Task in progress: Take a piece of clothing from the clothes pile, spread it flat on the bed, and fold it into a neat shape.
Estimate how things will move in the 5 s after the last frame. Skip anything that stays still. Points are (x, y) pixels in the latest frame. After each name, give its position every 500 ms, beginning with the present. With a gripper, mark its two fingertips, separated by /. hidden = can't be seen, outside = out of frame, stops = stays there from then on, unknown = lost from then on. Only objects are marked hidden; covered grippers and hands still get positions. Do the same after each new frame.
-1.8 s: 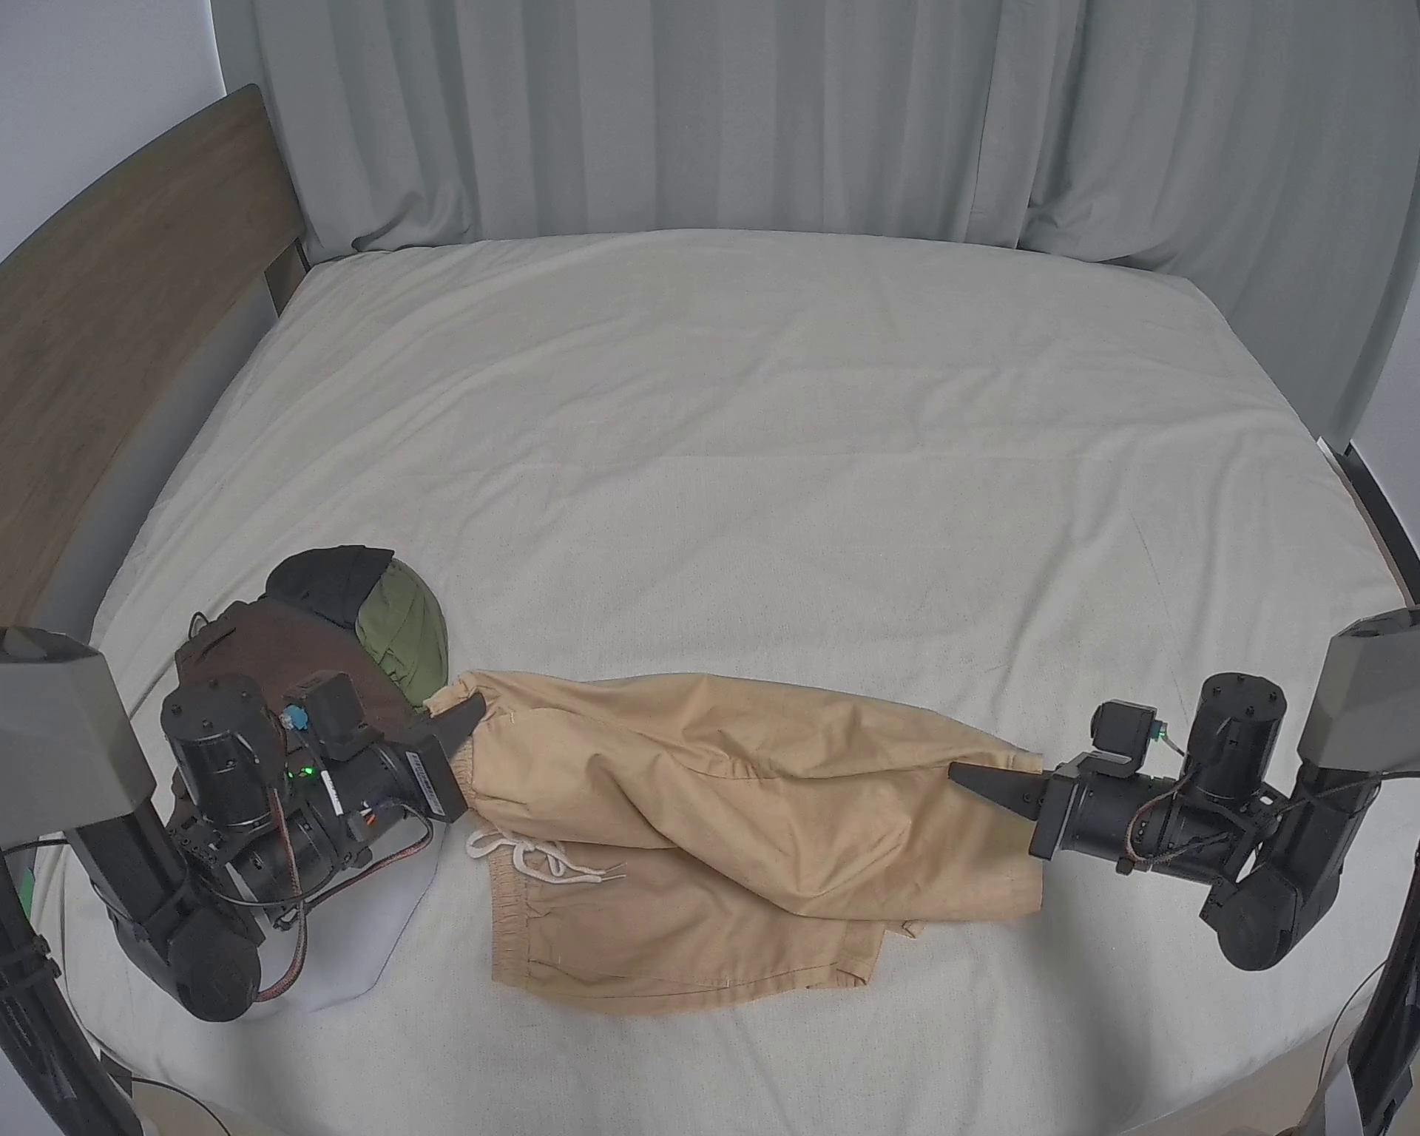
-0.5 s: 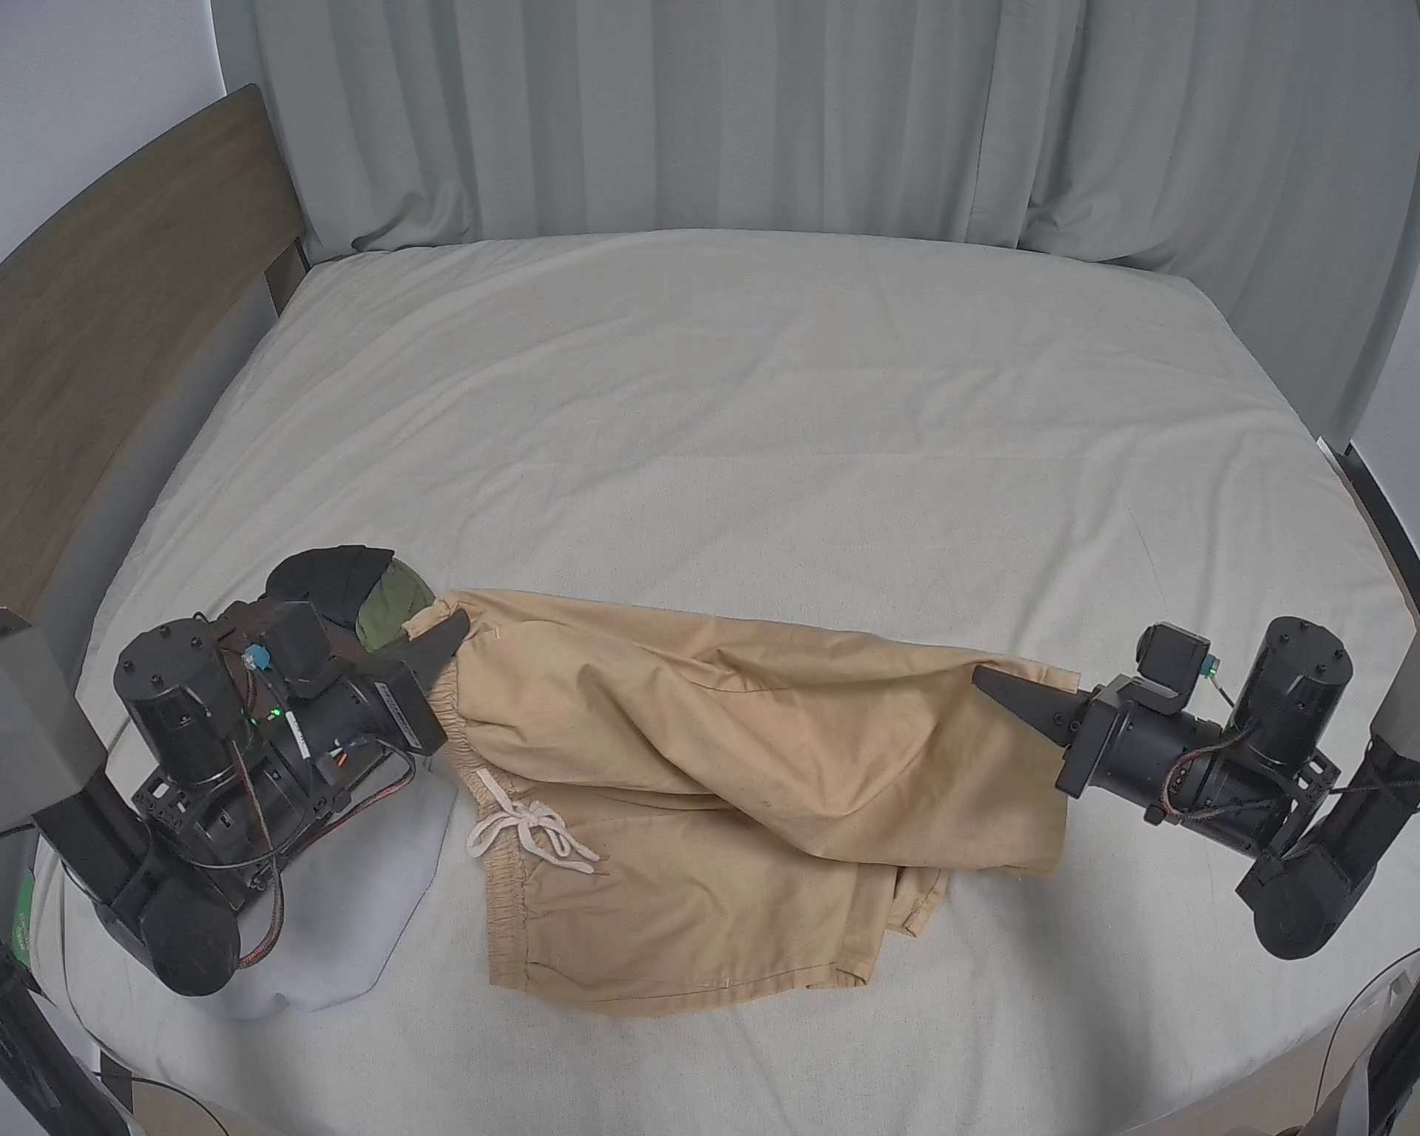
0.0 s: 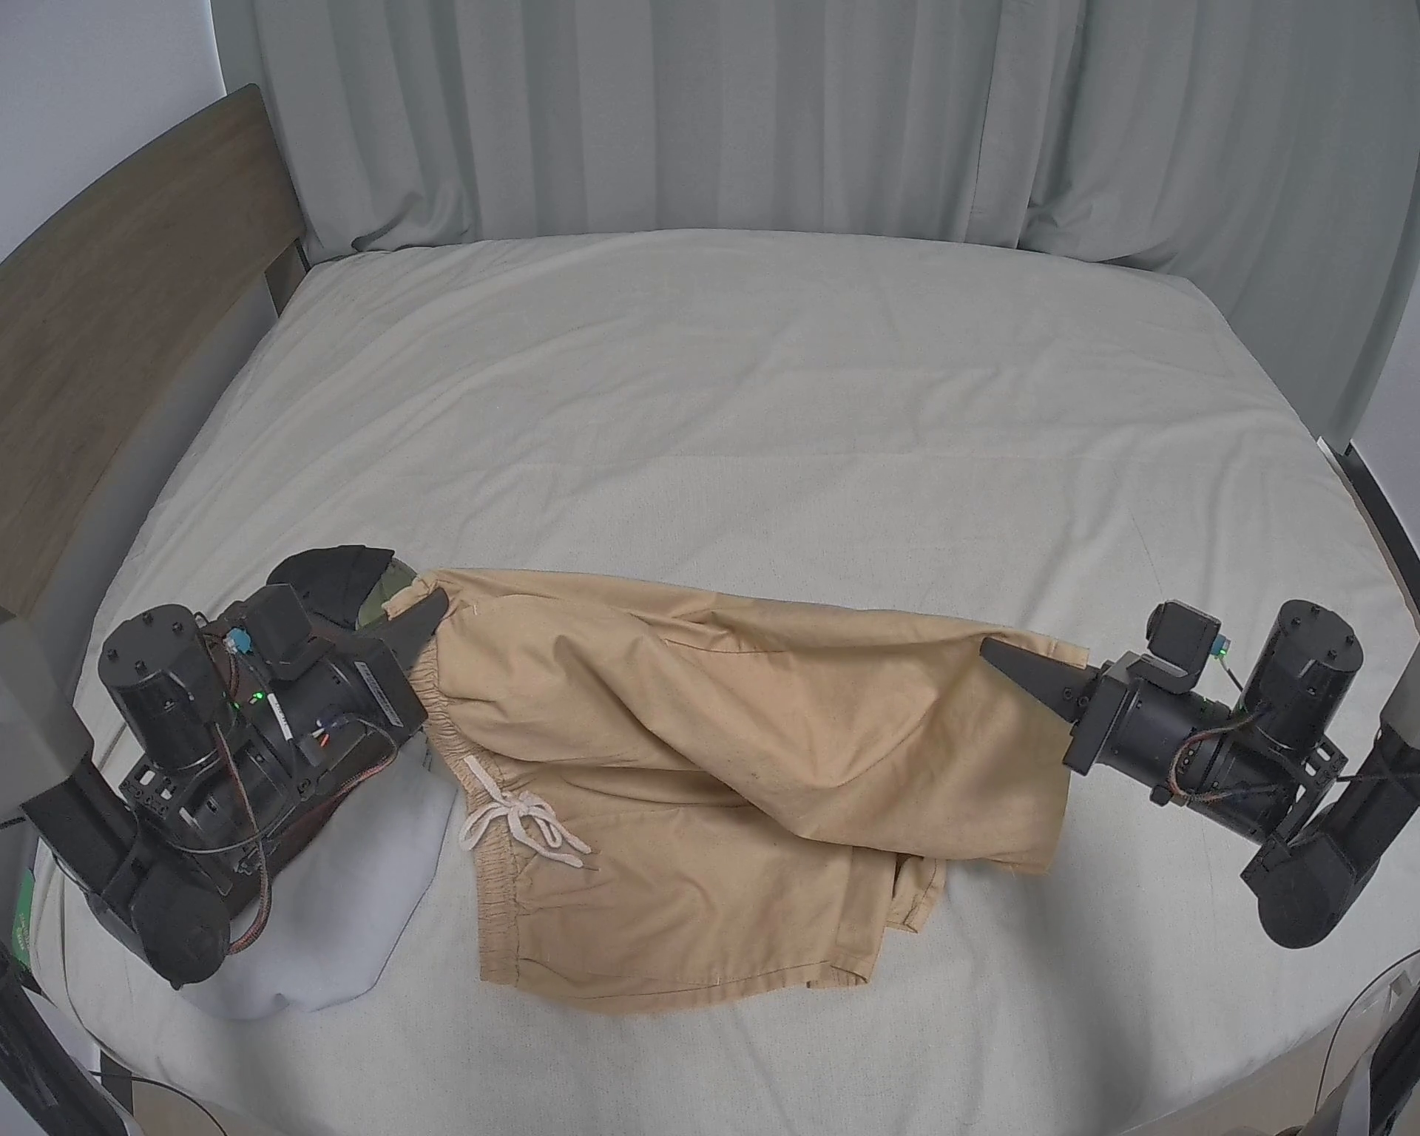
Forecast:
tan drawstring shorts: (719, 779) (723, 768) (727, 758) (730, 754) (728, 745) (730, 745) (730, 743) (732, 743) (732, 743) (729, 736) (725, 730)
robot's left gripper: (437, 601)/(442, 601) (433, 596)/(438, 596) (428, 590)/(433, 590) (427, 590)/(432, 590) (415, 583)/(420, 582) (415, 584)/(420, 584) (414, 584)/(419, 584) (415, 585)/(420, 584) (416, 586)/(421, 586) (434, 571)/(439, 571) (427, 570)/(431, 569)
robot's right gripper: (987, 641)/(989, 640) (1002, 613)/(1004, 613) (1020, 599)/(1023, 599) (1029, 592)/(1031, 592) (1043, 581)/(1045, 581) (1054, 574)/(1056, 574) (1062, 571)/(1064, 571) (1066, 572)/(1068, 572) (1061, 567)/(1063, 567) (1039, 541)/(1041, 542) (1013, 518)/(1015, 518)

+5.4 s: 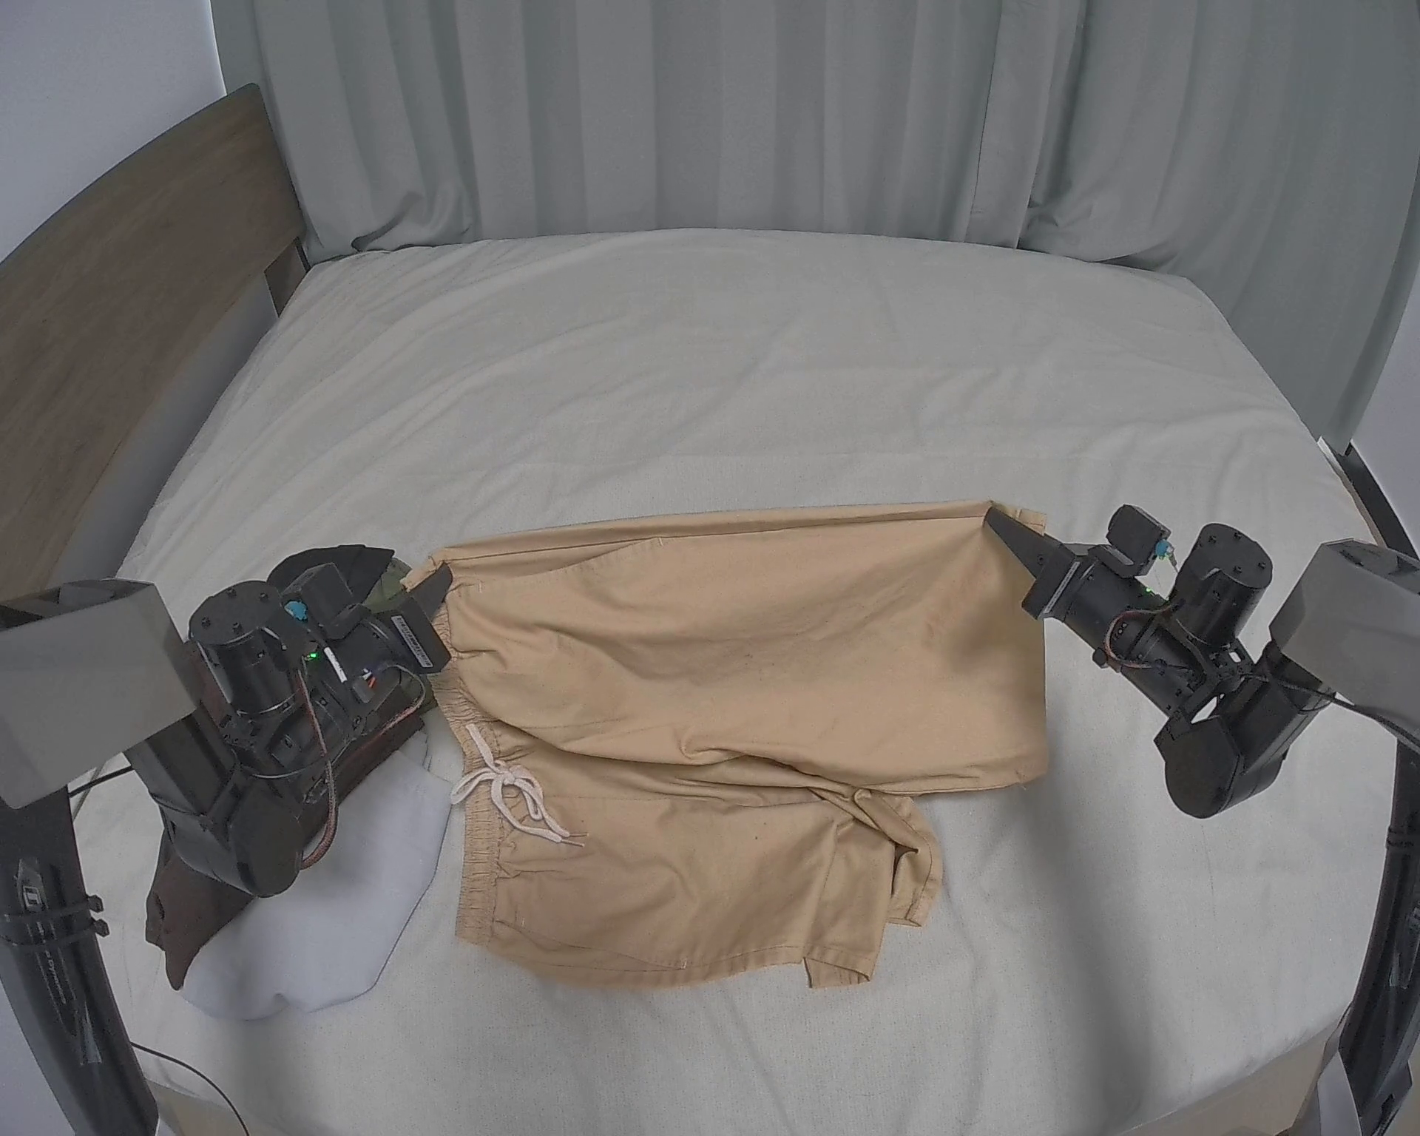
robot's left gripper: (440, 577)/(445, 576) (448, 555)/(453, 553) (453, 552)/(457, 551) (458, 558)/(462, 557) (436, 576)/(500, 541) (441, 625)/(510, 590) (434, 676)/(500, 678) (424, 714)/(495, 787) (424, 731)/(497, 811) (424, 745)/(499, 833) (428, 760)/(504, 853)
robot's right gripper: (996, 510)/(999, 510) (983, 498)/(985, 499) (974, 484)/(976, 484) (965, 477)/(968, 477) (940, 468)/(987, 477) (946, 557)/(1002, 566) (968, 627)/(1029, 622) (981, 688)/(1041, 663) (976, 720)/(1033, 690) (957, 789)/(1013, 753) (928, 855)/(988, 823)

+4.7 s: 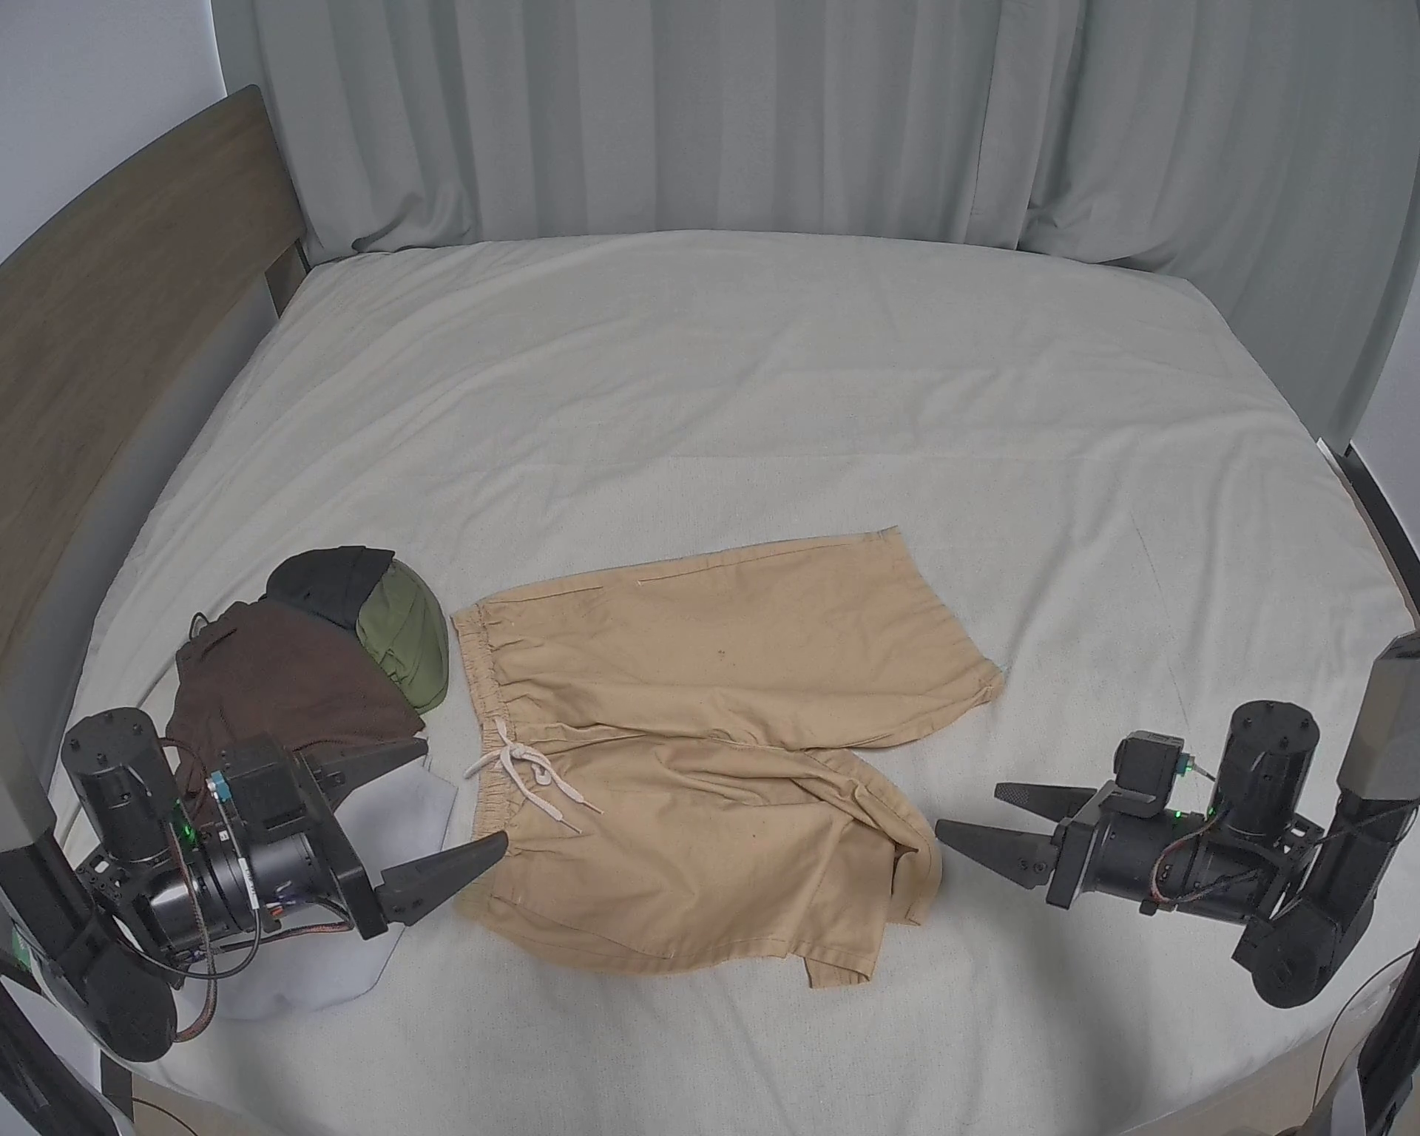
tan drawstring shorts: (712, 745) (712, 745) (712, 745) (712, 745) (712, 745) (714, 746) (720, 749) (727, 753) (732, 754) stops
robot's left gripper: (425, 750)/(501, 840) (430, 763)/(505, 855) (429, 764)/(505, 856) (428, 761)/(504, 853) (428, 761)/(504, 853) (428, 761)/(504, 853) (428, 762)/(504, 854) (428, 762)/(504, 854) (428, 764)/(504, 856) (431, 773)/(506, 866) (432, 777)/(508, 870)
robot's right gripper: (941, 821)/(999, 785) (923, 872)/(984, 842) (910, 898)/(971, 877) (893, 894)/(956, 888) (873, 892)/(936, 896) (904, 898)/(907, 898) (947, 852)/(951, 852) (981, 809)/(985, 809) (1010, 764)/(1014, 763) (1014, 730)/(1017, 730) (1013, 722)/(1017, 722)

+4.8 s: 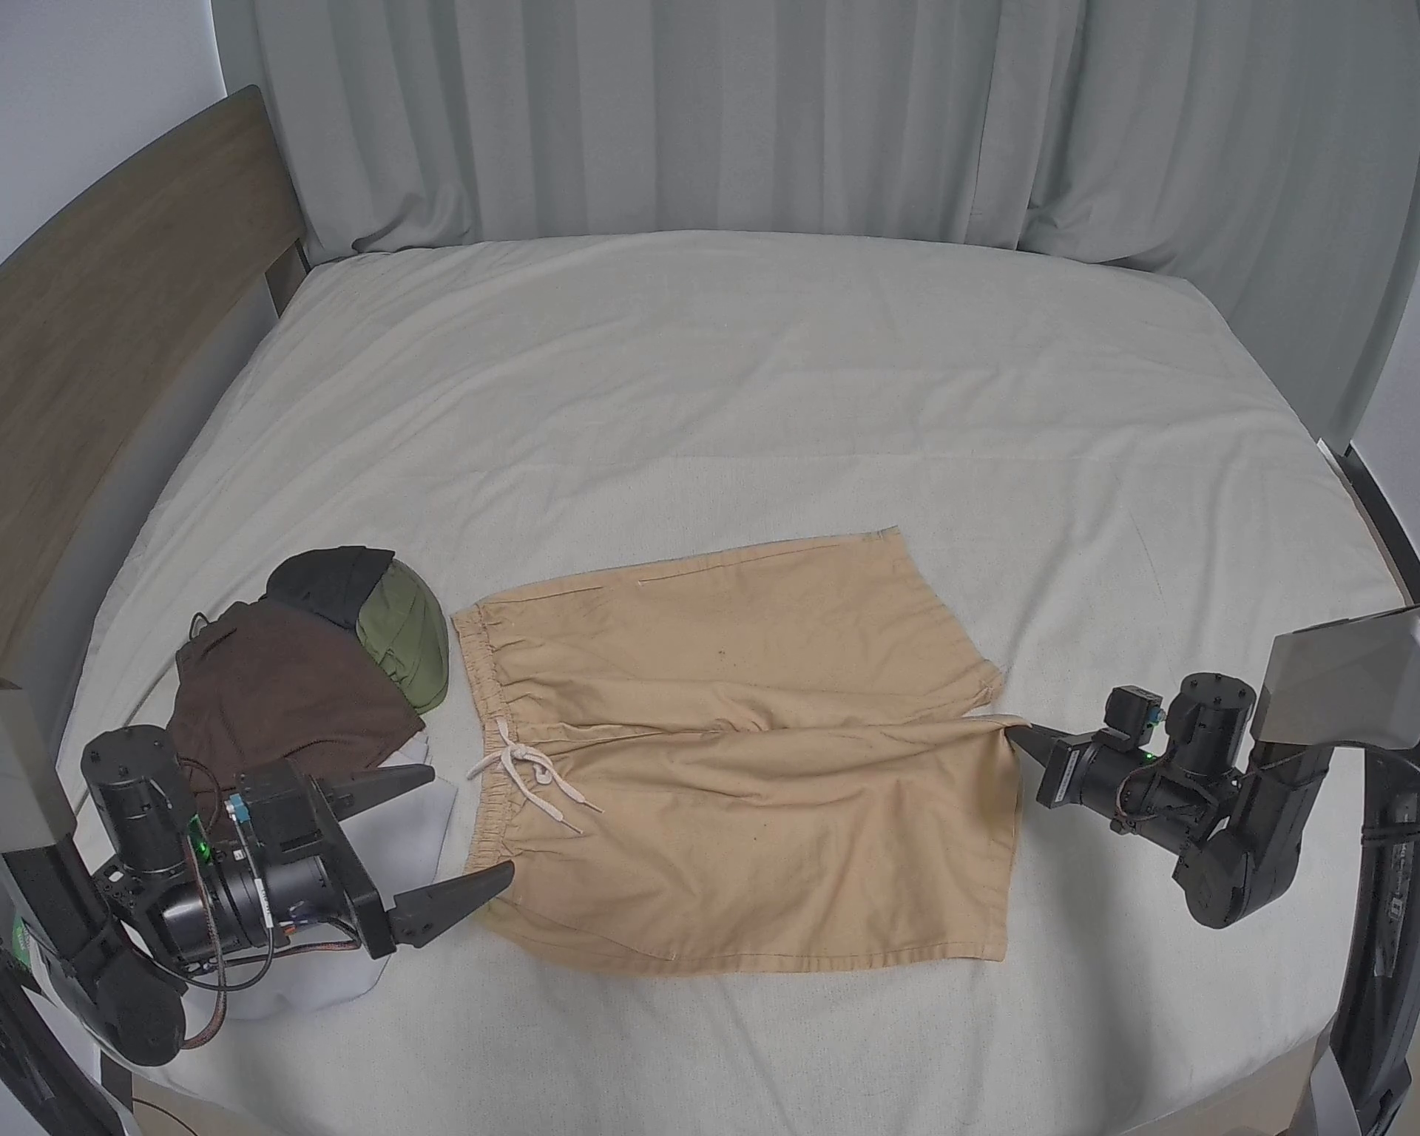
robot's left gripper: (432, 776)/(508, 870) (434, 778)/(509, 871) (435, 783)/(509, 875) (432, 803)/(506, 892) (424, 828)/(494, 907) (422, 861)/(488, 927) (424, 893)/(487, 934) (427, 886)/(491, 900) (447, 892)/(507, 884) (468, 889)/(531, 877) (499, 889)/(504, 888)
robot's right gripper: (1013, 723)/(1017, 722) (1006, 718)/(1027, 715) (984, 705)/(1051, 691) (945, 737)/(1014, 711) (924, 763)/(995, 730) stops

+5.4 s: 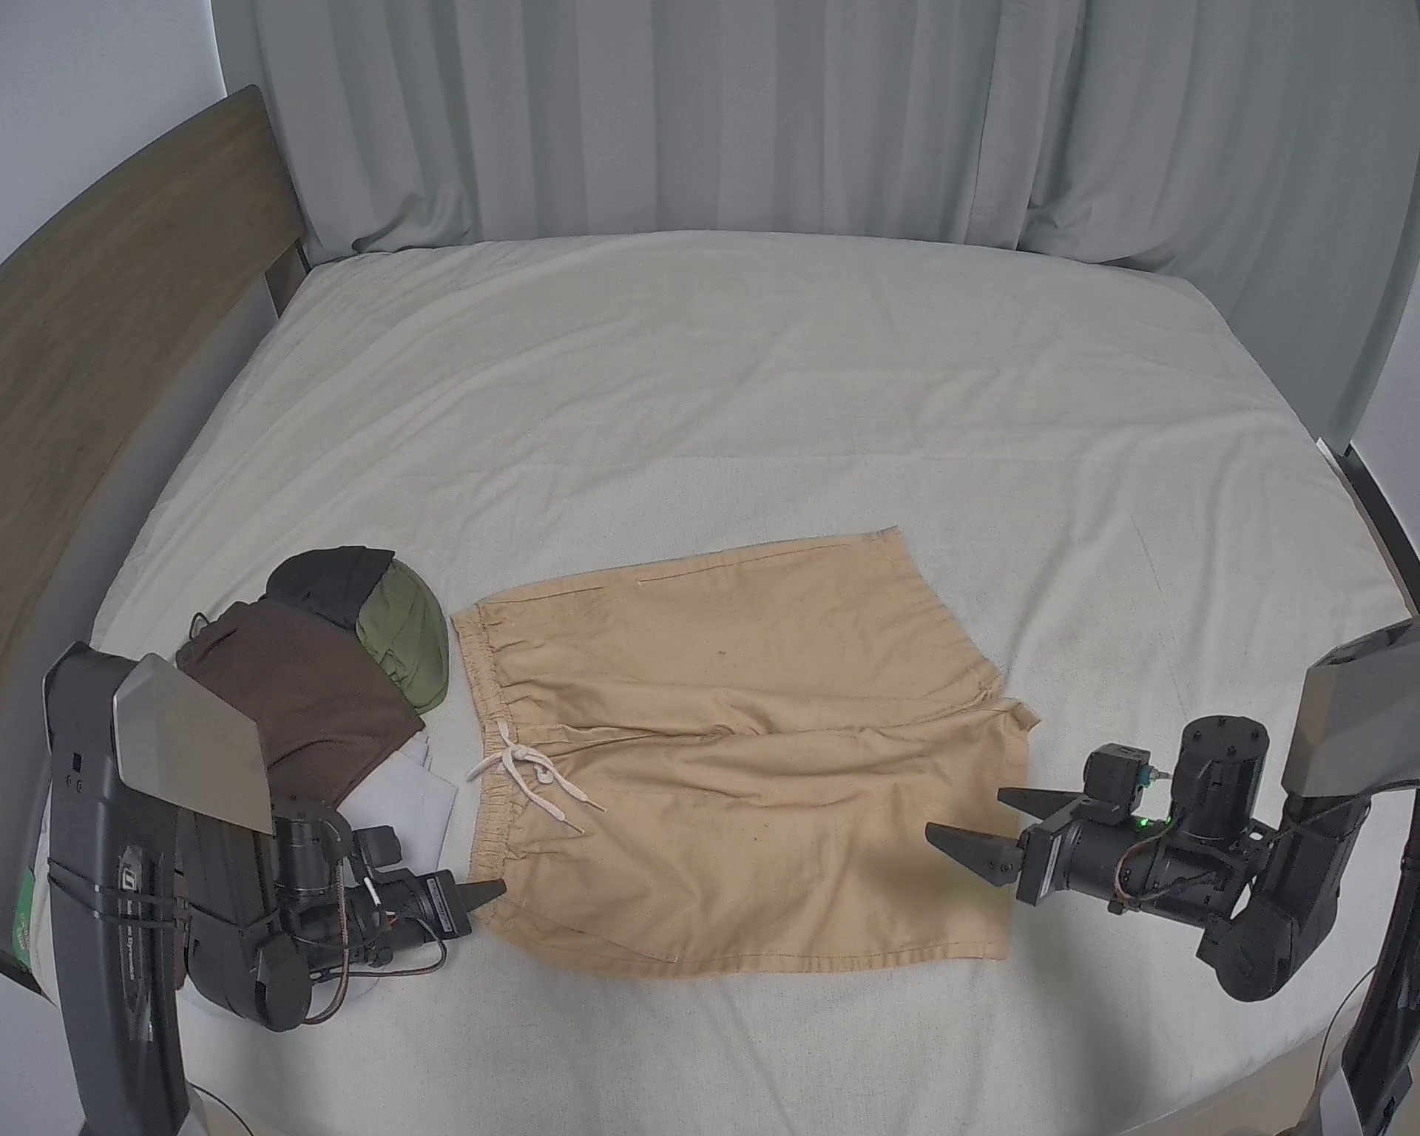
robot's left gripper: (498, 890)/(504, 889) (498, 890)/(503, 889) (498, 891)/(503, 890) (498, 891)/(503, 890) (498, 891)/(503, 890) (498, 891)/(503, 890) (498, 891)/(504, 890) (498, 891)/(503, 890) (498, 891)/(503, 890) (497, 893)/(503, 892) (485, 920)/(490, 920)
robot's right gripper: (931, 823)/(1001, 789) (940, 897)/(1008, 863) (952, 930)/(1019, 901) (957, 953)/(1023, 928) (952, 952)/(1013, 935) (940, 940)/(994, 932) (946, 927)/(997, 919) (950, 916)/(1000, 906) (977, 917)/(981, 916) (985, 922)/(988, 922) (996, 953)/(999, 951)

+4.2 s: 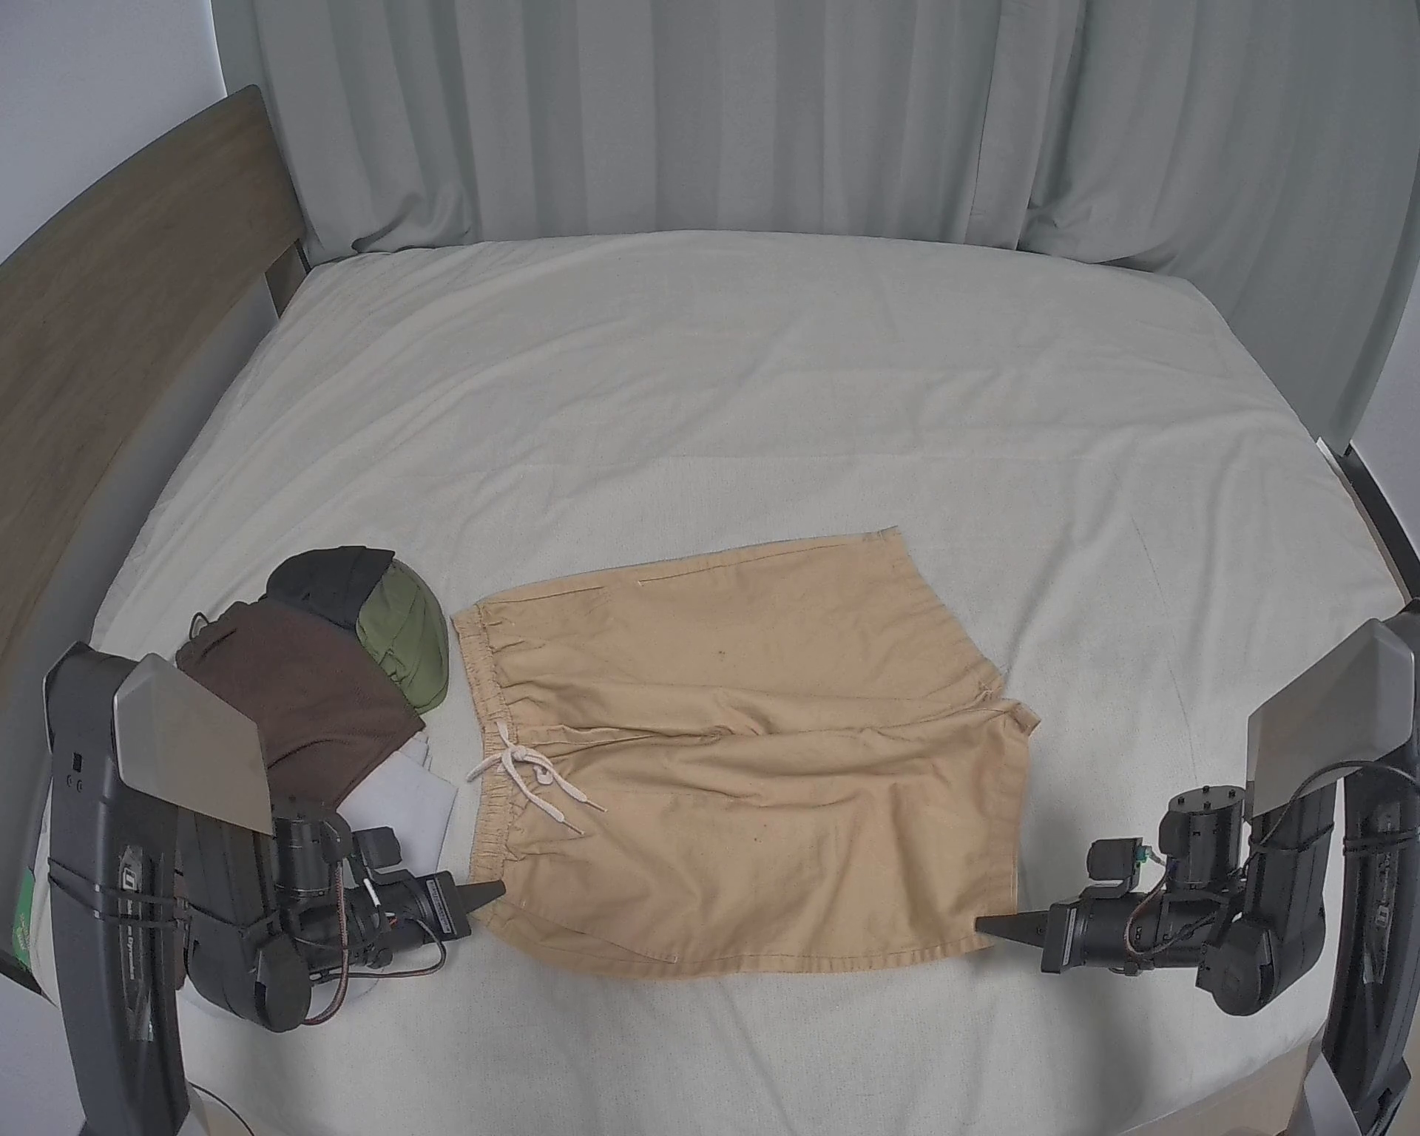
tan drawstring shorts: (741, 757) (742, 765) (743, 774) (743, 783) (743, 788) (743, 797) stops
robot's left gripper: (498, 891)/(503, 890) (493, 898)/(498, 897) (483, 928)/(488, 928) (480, 932)/(486, 932) (481, 939)/(486, 940) (476, 957)/(481, 958) (474, 972)/(479, 973) (472, 985)/(477, 987) (473, 986)/(477, 988) (473, 973)/(478, 975) (474, 941)/(479, 942)
robot's right gripper: (980, 920)/(983, 919) (989, 933)/(992, 932) (999, 962)/(1003, 961) (1005, 975)/(1008, 973) (1006, 975)/(1009, 973) (1004, 981)/(1007, 979) (1003, 996)/(1006, 994) (1008, 1011)/(1011, 1009) (1007, 995)/(1011, 993) (1009, 963)/(1012, 960) (1009, 940)/(1012, 937)

